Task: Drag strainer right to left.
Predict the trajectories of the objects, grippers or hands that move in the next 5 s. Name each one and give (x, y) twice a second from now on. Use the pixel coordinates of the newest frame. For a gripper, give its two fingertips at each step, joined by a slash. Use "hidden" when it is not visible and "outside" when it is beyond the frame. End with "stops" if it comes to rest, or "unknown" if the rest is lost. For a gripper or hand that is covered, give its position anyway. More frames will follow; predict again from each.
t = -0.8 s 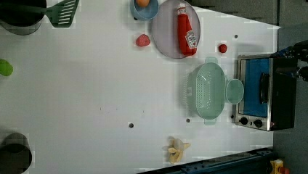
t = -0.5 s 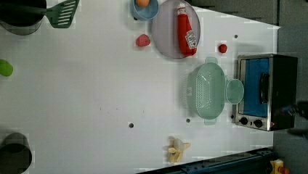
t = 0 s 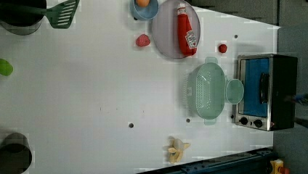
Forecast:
green oval strainer: (207, 91) (207, 91) (206, 91) (205, 91) (204, 90) (196, 90) (185, 91) (173, 92) (159, 92) (147, 92) (136, 92)
black robot gripper: (284, 99)/(294, 120) (227, 94)/(236, 114) (216, 90)/(222, 110) (204, 86)/(207, 106) (193, 83)/(194, 103) (184, 82)/(186, 104) (171, 83)/(173, 104) (158, 83)/(160, 105) (143, 82)/(145, 105) (128, 82)/(129, 106) (114, 81)/(116, 105)

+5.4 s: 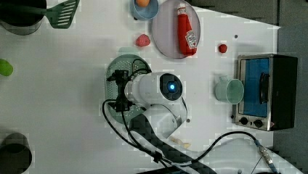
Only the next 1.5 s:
green oval strainer: (128, 89) (121, 91) (118, 93) (116, 94)
black robot gripper: (107, 79)/(108, 104) (100, 82)/(102, 107) (124, 79)/(131, 104) (149, 76)/(160, 101)

